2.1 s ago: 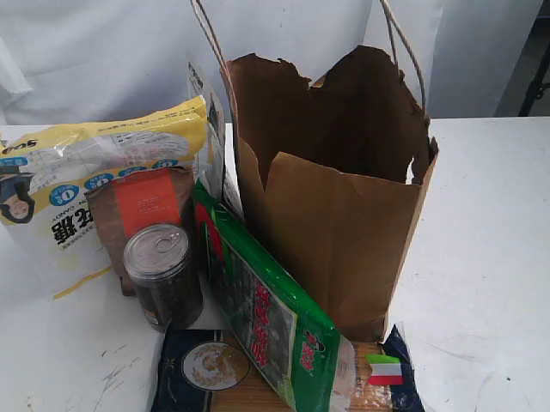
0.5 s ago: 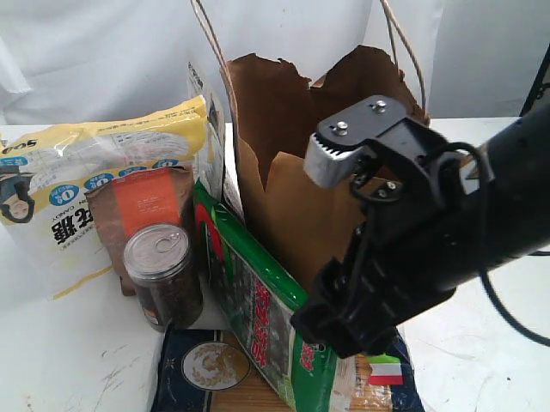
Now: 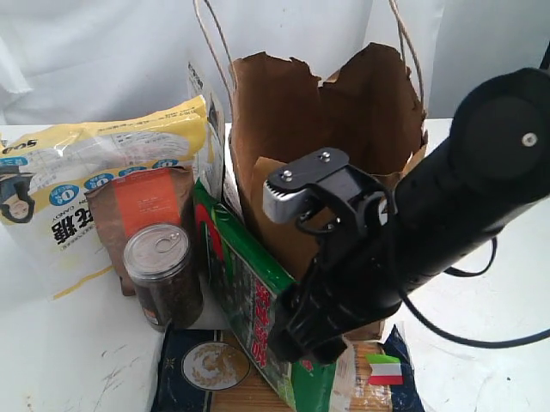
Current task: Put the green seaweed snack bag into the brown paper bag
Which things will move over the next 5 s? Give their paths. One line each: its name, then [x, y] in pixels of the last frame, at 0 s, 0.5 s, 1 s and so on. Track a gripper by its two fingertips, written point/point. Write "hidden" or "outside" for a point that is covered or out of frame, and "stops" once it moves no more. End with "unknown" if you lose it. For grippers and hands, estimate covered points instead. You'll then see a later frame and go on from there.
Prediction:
green seaweed snack bag: [268, 302] [260, 307] [260, 271] [269, 174] [275, 9] hidden hidden [285, 27] [282, 70] [278, 113] [277, 123]
brown paper bag: [328, 189] [330, 188] [347, 187] [372, 187] [384, 191] [346, 185] [352, 185] [357, 186] [344, 186] [331, 187] [322, 188]
black robot gripper: [275, 350]/[328, 359] [261, 405]/[316, 388] [262, 342]/[303, 324] [261, 260]/[297, 240] outside outside outside [261, 33]/[247, 7] [257, 72]/[236, 43] [253, 110]/[225, 79] [245, 105]/[229, 84]

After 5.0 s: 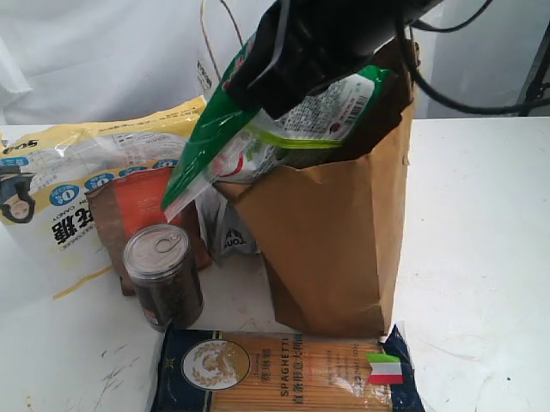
green seaweed snack bag: [277, 123] [294, 139] [299, 163] [301, 168] [303, 172] stops
brown paper bag: [322, 188] [327, 189] [327, 190] [330, 190] [333, 190] stops
black robot gripper: [245, 105]/[229, 84] [275, 123]/[268, 103] [280, 130]/[297, 107] [351, 147]/[362, 123] [421, 163]/[427, 139] [478, 176]/[480, 152] outside outside outside outside outside

